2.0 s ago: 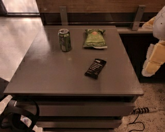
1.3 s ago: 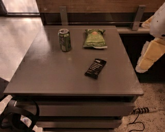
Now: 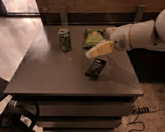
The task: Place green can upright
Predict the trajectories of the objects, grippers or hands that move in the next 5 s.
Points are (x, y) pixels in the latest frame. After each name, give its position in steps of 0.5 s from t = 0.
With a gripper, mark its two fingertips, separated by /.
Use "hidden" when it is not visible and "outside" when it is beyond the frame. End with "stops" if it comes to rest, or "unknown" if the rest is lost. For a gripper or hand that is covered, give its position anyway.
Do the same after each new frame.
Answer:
green soda can: (65, 40) (65, 40) (65, 40) (65, 40) (65, 40) (65, 40) (65, 40) (64, 41) (62, 41) (60, 41) (60, 41)
robot gripper: (87, 55)/(107, 30) (81, 42)/(104, 20) (76, 41)/(101, 20) (69, 40)/(94, 20) (61, 40)/(86, 22) (54, 41)/(78, 24) (50, 43)/(74, 27) (48, 45)/(71, 31) (49, 44)/(67, 33) (49, 43)/(64, 35) (49, 43)/(64, 35)

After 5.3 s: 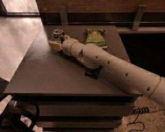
green soda can: (60, 41) (59, 37) (62, 26) (70, 17) (72, 13) (73, 11) (72, 8) (70, 7) (71, 6) (72, 5) (73, 3)
robot gripper: (49, 43)/(63, 36) (49, 38)/(63, 31) (52, 28)/(66, 22) (59, 20)/(73, 13) (62, 16)/(76, 9) (63, 15)/(77, 5) (62, 13)/(75, 1) (60, 13)/(72, 0) (62, 13)/(72, 0) (64, 12)/(71, 0) (66, 10)/(70, 0)

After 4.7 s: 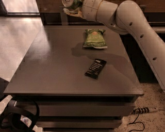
green soda can: (72, 4) (73, 4) (71, 4) (72, 5) (72, 5) (72, 5) (71, 5) (72, 10) (72, 14) (72, 18) (71, 24)
robot gripper: (64, 11)/(71, 0) (66, 10)/(69, 0) (65, 11)/(66, 0) (68, 12)/(66, 0) (70, 10)/(67, 0) (70, 8)/(67, 0) (69, 8)/(66, 0) (68, 10)/(63, 7) (67, 13)/(60, 15) (67, 16)/(61, 20) (68, 21)/(60, 26)

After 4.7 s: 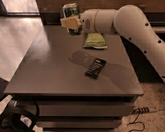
green soda can: (72, 20) (70, 26) (67, 32) (66, 36) (69, 36) (72, 35) (74, 34) (73, 35) (64, 38) (57, 42) (55, 43)
robot gripper: (68, 17)/(62, 22) (68, 23)/(59, 29) (67, 28)/(57, 35) (68, 32)/(57, 38) (72, 32)/(60, 37) (75, 32)/(63, 36) (78, 31)/(66, 35) (77, 31)/(64, 35) (69, 33)/(55, 39) (62, 36)/(49, 42) (60, 37)/(47, 44)

